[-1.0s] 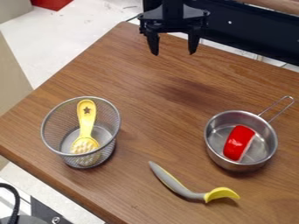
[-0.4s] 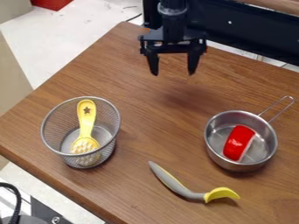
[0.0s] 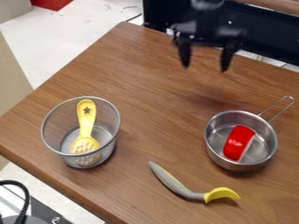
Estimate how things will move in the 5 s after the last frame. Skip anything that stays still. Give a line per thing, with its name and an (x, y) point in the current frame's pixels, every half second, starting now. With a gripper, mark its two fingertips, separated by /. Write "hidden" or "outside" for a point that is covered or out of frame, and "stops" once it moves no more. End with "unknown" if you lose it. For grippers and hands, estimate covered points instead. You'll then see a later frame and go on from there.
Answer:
small steel pan with wire handle: (242, 139) (242, 139) (242, 139) (241, 140) (241, 140) (238, 137) (233, 131) (229, 125) (209, 112) (186, 97) (162, 81)
red and white toy sushi: (239, 143) (239, 143) (239, 143) (238, 143) (238, 143) (235, 140) (231, 135) (227, 129) (208, 116) (185, 100) (162, 84)
black robot gripper: (185, 69)/(223, 72) (237, 70)/(272, 86) (246, 80)/(279, 100) (244, 94)/(276, 114) (242, 107)/(272, 128) (240, 111)/(267, 129) (239, 107)/(261, 121) (238, 104)/(255, 113) (217, 91)/(233, 98) (191, 76)/(206, 81) (164, 61)/(180, 64)

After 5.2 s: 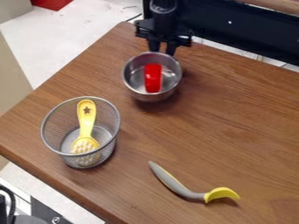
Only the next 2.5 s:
small steel pan with wire handle: (153, 75) (148, 79) (143, 83) (143, 86) (145, 88) (145, 88)
red and white toy sushi: (153, 78) (153, 81) (154, 85) (155, 87) (158, 89) (158, 89)
black robot gripper: (154, 55)/(169, 58) (147, 58)/(168, 63) (140, 62)/(168, 69) (139, 59)/(170, 65) (142, 51)/(174, 55) (143, 34)/(177, 35)

